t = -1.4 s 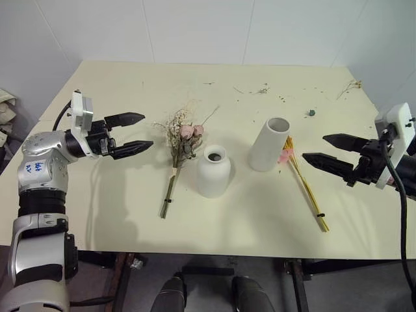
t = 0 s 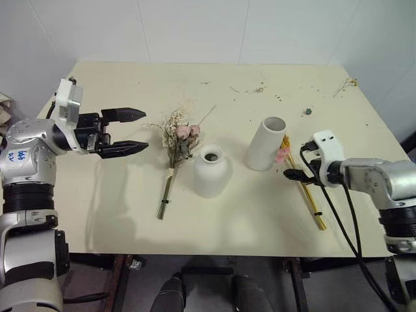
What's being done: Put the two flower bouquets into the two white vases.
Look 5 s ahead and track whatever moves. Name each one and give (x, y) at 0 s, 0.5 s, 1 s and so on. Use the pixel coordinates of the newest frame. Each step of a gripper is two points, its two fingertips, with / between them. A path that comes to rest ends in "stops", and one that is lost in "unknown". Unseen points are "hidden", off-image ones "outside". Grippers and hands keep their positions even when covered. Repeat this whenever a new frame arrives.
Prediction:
yellow wheat bouquet: (297, 175) (300, 165) (316, 112) (332, 60) (315, 23) (291, 36) (276, 52) (274, 49) (277, 64) (266, 77) (263, 80)
left gripper: (146, 114)/(149, 144) (146, 108)/(149, 139) (151, 106)/(154, 138) (155, 104)/(158, 136) (156, 107)/(159, 138) (155, 113)/(157, 145) (150, 111)/(153, 144) (150, 111)/(152, 143) (151, 112)/(154, 144) (154, 112)/(156, 144) (149, 113)/(162, 135)
right gripper: (300, 166)/(283, 172) (297, 160)/(291, 162) (313, 115)/(309, 117) (330, 71)/(326, 73) (318, 0)/(314, 0) (292, 27)/(287, 27) (274, 58)/(268, 58) (274, 54)/(268, 54) (274, 77)/(268, 77) (283, 96)/(259, 110) (284, 126)/(266, 151)

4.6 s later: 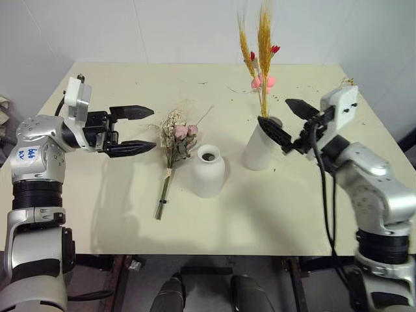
yellow wheat bouquet: (263, 80) (263, 80) (268, 81) (270, 82) stops
pink rose bouquet: (177, 153) (177, 153) (177, 153) (180, 153) (184, 152) (178, 108) (175, 29) (210, 41) (219, 58) (223, 74) (218, 83)
left gripper: (154, 112)/(157, 144) (148, 113)/(163, 133) (150, 157)/(170, 169) (164, 167)/(175, 173) (170, 170)/(174, 173) (171, 133)/(174, 135) (184, 56)/(189, 59) (221, 79)/(224, 83) (225, 106)/(228, 110) (221, 125)/(224, 132) (208, 130)/(212, 145)
right gripper: (285, 100)/(257, 117) (283, 132)/(268, 159) (284, 144)/(273, 170) (286, 148)/(277, 174) (288, 148)/(277, 174) (294, 147)/(282, 172) (300, 145)/(286, 171) (302, 150)/(287, 176) (304, 151)/(288, 176) (307, 151)/(291, 178) (310, 151)/(294, 178)

